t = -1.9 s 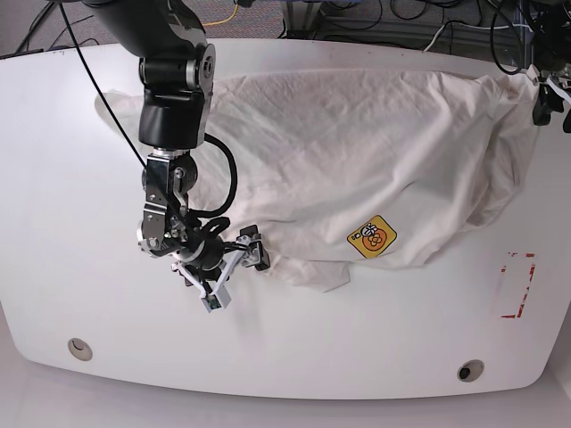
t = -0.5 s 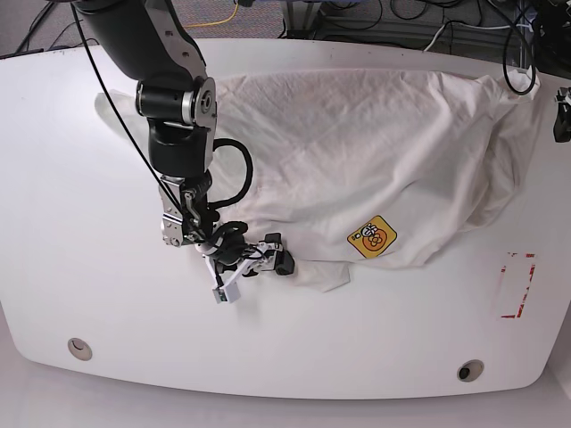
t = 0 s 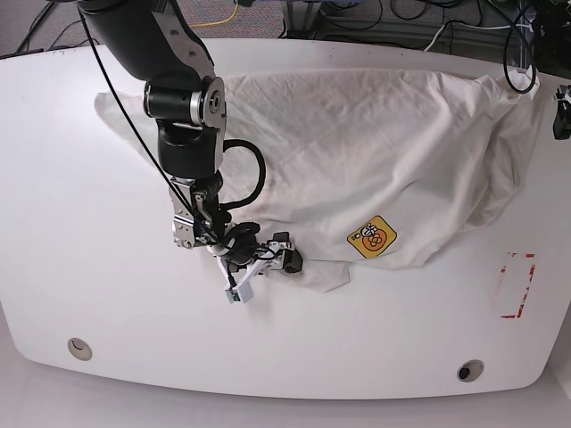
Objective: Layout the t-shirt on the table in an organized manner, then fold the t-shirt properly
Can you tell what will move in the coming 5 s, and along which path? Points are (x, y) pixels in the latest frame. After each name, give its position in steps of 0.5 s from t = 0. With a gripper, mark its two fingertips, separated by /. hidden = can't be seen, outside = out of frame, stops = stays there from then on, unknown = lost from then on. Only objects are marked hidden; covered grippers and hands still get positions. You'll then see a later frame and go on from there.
white t-shirt: (339, 163) (339, 163) (339, 163) (339, 163) (339, 163) (339, 163) (339, 163) (332, 168) (290, 199) (250, 221) (235, 232)
robot's left gripper: outside/(560, 142) outside/(558, 140) outside/(558, 140) outside/(558, 140) outside/(558, 140) outside/(558, 140) outside/(558, 141) outside/(555, 142) (560, 155)/(535, 149) (535, 173)/(509, 163) (450, 191)/(425, 177)
robot's right gripper: (296, 271)/(271, 271) (287, 282)/(278, 282) (284, 283)/(283, 283) (287, 281)/(280, 281) (286, 280)/(279, 280) (284, 270)/(282, 270) (277, 277)/(276, 277) (243, 324)/(241, 324) (182, 360)/(180, 360) (126, 378)/(125, 378) (101, 347)/(100, 347)

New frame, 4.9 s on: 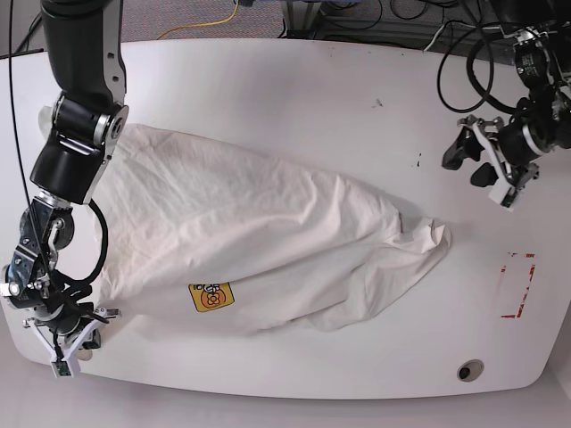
white t-shirt: (235, 232) (235, 232) (235, 232) (235, 232) (235, 232) (235, 232) (220, 245) (231, 295) (242, 358) (236, 368) (238, 313)
robot's left gripper: (469, 187)/(444, 172) (410, 181)/(385, 170) (393, 190)/(369, 182) (384, 205)/(360, 200) (355, 208)/(337, 203) (347, 217)/(345, 217) (368, 284)/(367, 284) (398, 382)/(397, 382) outside outside (394, 369)/(393, 368)
robot's right gripper: (95, 347)/(93, 348) (108, 344)/(106, 345) (111, 333)/(109, 333) (111, 333)/(110, 333) (112, 333)/(110, 333) (108, 337)/(107, 337) (62, 360)/(61, 360) (19, 390)/(18, 390) outside outside (6, 347)/(4, 347)

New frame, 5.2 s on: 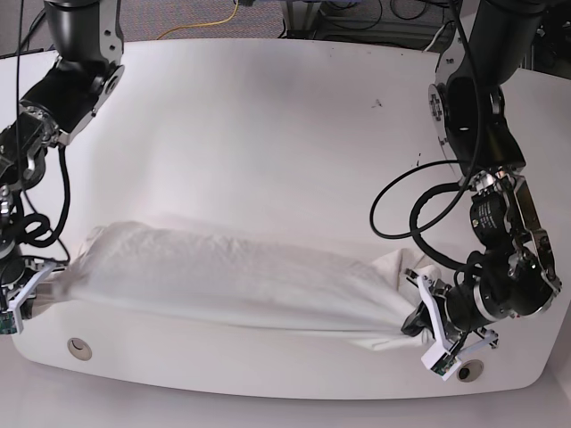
white t-shirt: (243, 281) (263, 237) (277, 216) (284, 199) (285, 189) (330, 174) stops
robot's left gripper: (403, 340)/(402, 339) (425, 266)/(424, 266) (453, 218)/(452, 218) (471, 210)/(470, 209) (473, 198)/(472, 197) (492, 201)/(488, 198) (494, 203)/(486, 196) stops
robot's right gripper: (21, 321)/(20, 321) (66, 225)/(64, 225) (89, 165)/(88, 165) (103, 125)/(101, 125) (121, 100)/(118, 99) (134, 89)/(103, 88) (139, 149)/(109, 153) (220, 184)/(193, 200) (267, 180)/(245, 196) (270, 180)/(250, 192) (270, 180)/(250, 191)

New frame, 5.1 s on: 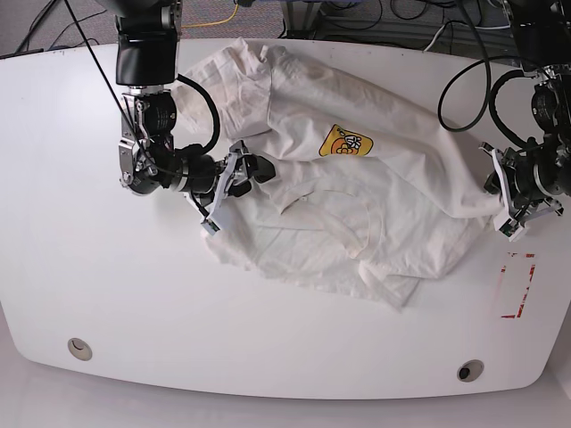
white t-shirt: (332, 174) (332, 173) (332, 172) (332, 171) (331, 172) (325, 179) (302, 210) (285, 235) (283, 241) stops
robot's left gripper: (492, 199)/(484, 193) (492, 199)/(485, 193) (492, 200)/(484, 193) (492, 200)/(484, 193) (492, 200)/(484, 193) (494, 218)/(486, 211) (512, 294)/(502, 287) (522, 338)/(512, 331) (472, 291)/(461, 285) (509, 248)/(468, 234) (500, 205)/(463, 200)
robot's right gripper: (270, 180)/(249, 191) (278, 168)/(258, 180) (277, 167)/(259, 178) (272, 163)/(261, 170) (265, 176)/(264, 177) (255, 210)/(254, 211) (214, 303)/(212, 305) (191, 340)/(190, 341) (193, 327)/(191, 329) (197, 302)/(196, 304) (202, 293)/(201, 294)

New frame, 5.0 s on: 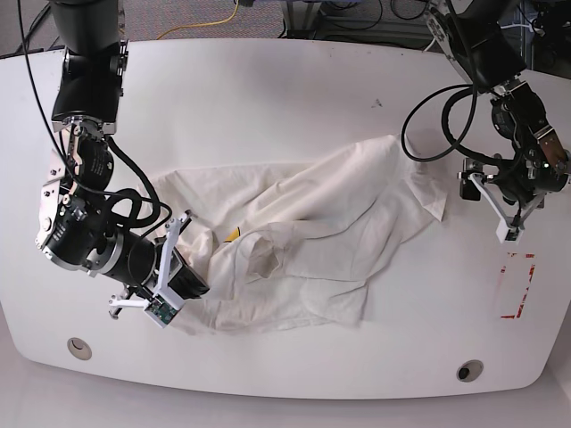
white t-shirt: (285, 241) (285, 241) (285, 241) (286, 241) (294, 241) (302, 291) (325, 330) (348, 370) (328, 357) (308, 343) (289, 296)
robot's left gripper: (500, 205)/(463, 200) (462, 202)/(429, 195) (435, 203)/(404, 196) (402, 195)/(400, 195) (437, 265)/(436, 264) (471, 362)/(469, 361) outside outside outside outside (430, 407)/(428, 406)
robot's right gripper: (202, 293)/(201, 294) (202, 288)/(201, 289) (201, 289)/(200, 290) (201, 289)/(200, 290) (193, 314)/(191, 315) (154, 404)/(152, 405) outside outside outside (93, 384)/(91, 384) (100, 336)/(99, 337)

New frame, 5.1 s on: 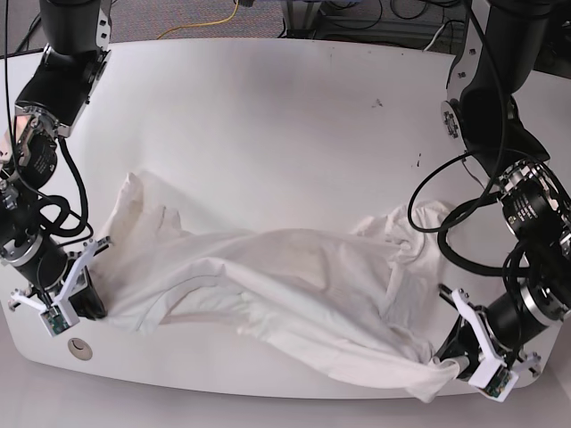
white t-shirt: (285, 287) (271, 258) (278, 240) (287, 227) (288, 219) (284, 232) (296, 280) (317, 325) (300, 356) (289, 364) (285, 366)
robot's left gripper: (430, 384)/(428, 382) (415, 282)/(413, 281) (415, 193)/(413, 192) (388, 130)/(387, 129) (345, 139)/(344, 138) (392, 199)/(391, 198) (465, 357)/(464, 355) outside outside outside outside
robot's right gripper: (102, 319)/(101, 320) (109, 280)/(108, 281) (113, 267)/(112, 268) (118, 267)/(117, 268) (118, 267)/(116, 268) (116, 272)/(115, 273) (104, 319)/(103, 319) (85, 405)/(84, 405) outside outside outside

